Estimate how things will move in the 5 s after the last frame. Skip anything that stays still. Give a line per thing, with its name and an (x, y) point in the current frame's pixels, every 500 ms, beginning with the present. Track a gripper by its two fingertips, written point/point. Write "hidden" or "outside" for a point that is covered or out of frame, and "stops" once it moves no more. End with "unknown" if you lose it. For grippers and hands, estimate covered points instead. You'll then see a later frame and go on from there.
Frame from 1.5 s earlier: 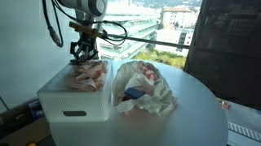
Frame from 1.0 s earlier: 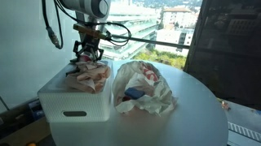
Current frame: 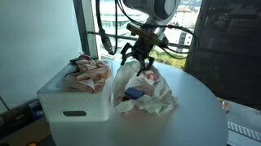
small dark red ball: (126, 99) (126, 99) (126, 99) (125, 99) (123, 99) (123, 98) (126, 96) (132, 82) (121, 62) (102, 54) (93, 60)
gripper: (138, 77)/(123, 67) (135, 98)/(122, 88) (140, 100)/(126, 92) (136, 100)/(123, 93) (131, 102)/(118, 94) (126, 103)/(119, 99) (128, 100)/(121, 96) (136, 85)/(128, 82) (125, 63)/(118, 61) (105, 55)/(97, 54) (98, 56)/(88, 54)

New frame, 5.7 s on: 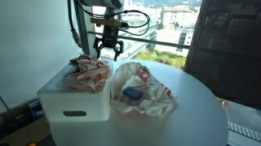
gripper: (116, 61)/(100, 59) (124, 72)/(108, 67) (128, 86)/(114, 79) (133, 97)/(121, 88) (134, 101)/(121, 92) (135, 101)/(121, 93) (136, 99)/(121, 94) (143, 94)/(129, 95) (140, 89)/(129, 92) (139, 90)/(130, 93) (139, 91)/(136, 91)

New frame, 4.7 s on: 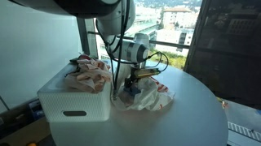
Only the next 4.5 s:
blue sponge: (132, 91) (134, 89) (135, 84) (133, 73) (123, 59) (110, 55) (99, 56) (96, 58) (97, 59) (98, 59)
gripper: (138, 91)/(131, 93) (140, 90)/(138, 90) (141, 87)/(140, 87) (141, 77)/(139, 76) (129, 60)/(127, 60) (115, 57)/(113, 57) (105, 59)/(102, 59) (108, 59)/(97, 57) (116, 52)/(102, 50) (115, 49)/(104, 47)

